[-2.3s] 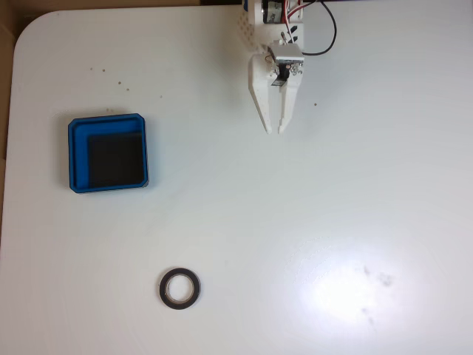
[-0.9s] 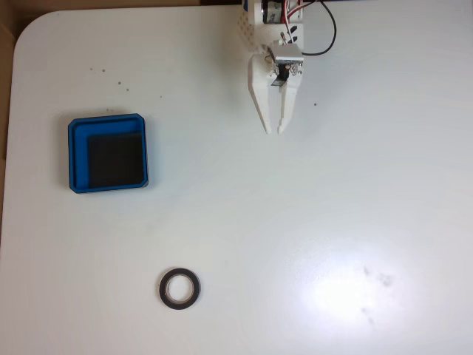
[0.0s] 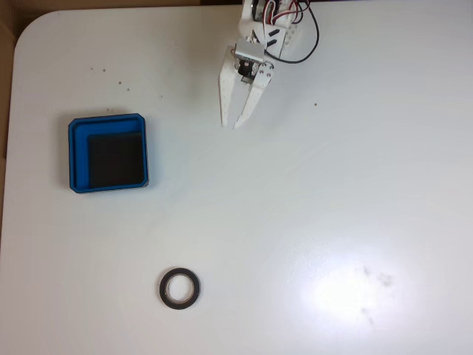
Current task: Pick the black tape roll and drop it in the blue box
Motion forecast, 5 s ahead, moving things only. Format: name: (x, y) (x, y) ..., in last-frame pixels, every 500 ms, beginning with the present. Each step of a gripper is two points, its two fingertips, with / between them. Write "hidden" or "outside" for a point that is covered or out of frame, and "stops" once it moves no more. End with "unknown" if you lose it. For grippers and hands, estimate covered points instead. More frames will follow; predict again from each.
gripper: (234, 129)/(234, 129) (233, 131)/(233, 131) (225, 150)/(225, 150) (209, 195)/(209, 195) (190, 246)/(190, 246) (191, 254)/(191, 254) (184, 271)/(184, 271) (188, 268)/(179, 274) (191, 265)/(179, 273) (190, 277)/(179, 284) (205, 276)/(194, 284)

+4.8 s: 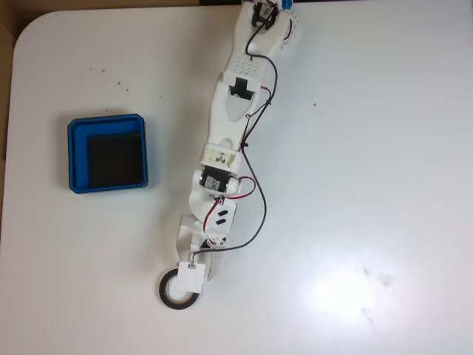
black tape roll: (180, 288) (180, 288) (180, 288) (180, 288) (180, 288) (180, 288) (176, 284) (172, 280) (174, 273) (169, 249) (150, 216)
gripper: (197, 277)/(187, 284) (205, 276)/(194, 284) (201, 279)/(191, 286) (200, 282)/(190, 289) (192, 284)/(182, 290) (192, 284)/(182, 290) (193, 281)/(191, 283) (193, 280)/(193, 281) (193, 278)/(192, 279) (197, 258)/(196, 259) (176, 233)/(175, 233)

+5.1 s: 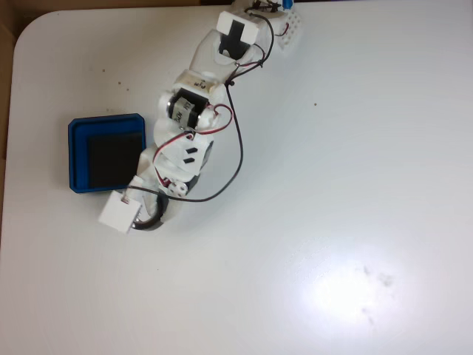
black tape roll: (146, 209) (103, 179) (99, 163) (100, 154) (97, 147) (100, 144) (101, 145) (101, 143) (104, 145) (112, 150) (120, 155)
gripper: (162, 225)/(160, 225) (112, 195)/(111, 195) (113, 183)/(111, 183) (115, 176)/(113, 176) (109, 164)/(108, 163) (113, 159)/(112, 158) (115, 161)/(113, 161) (114, 157)/(113, 157) (114, 158)/(110, 157) (119, 145)/(107, 142) (164, 119)/(152, 115)

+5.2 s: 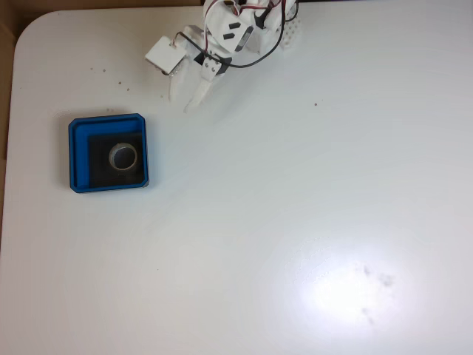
gripper: (177, 110)/(166, 106) (190, 114)/(180, 108) (254, 138)/(245, 136) (275, 139)/(267, 139) (275, 137)/(275, 137) (275, 137)/(275, 137) stops

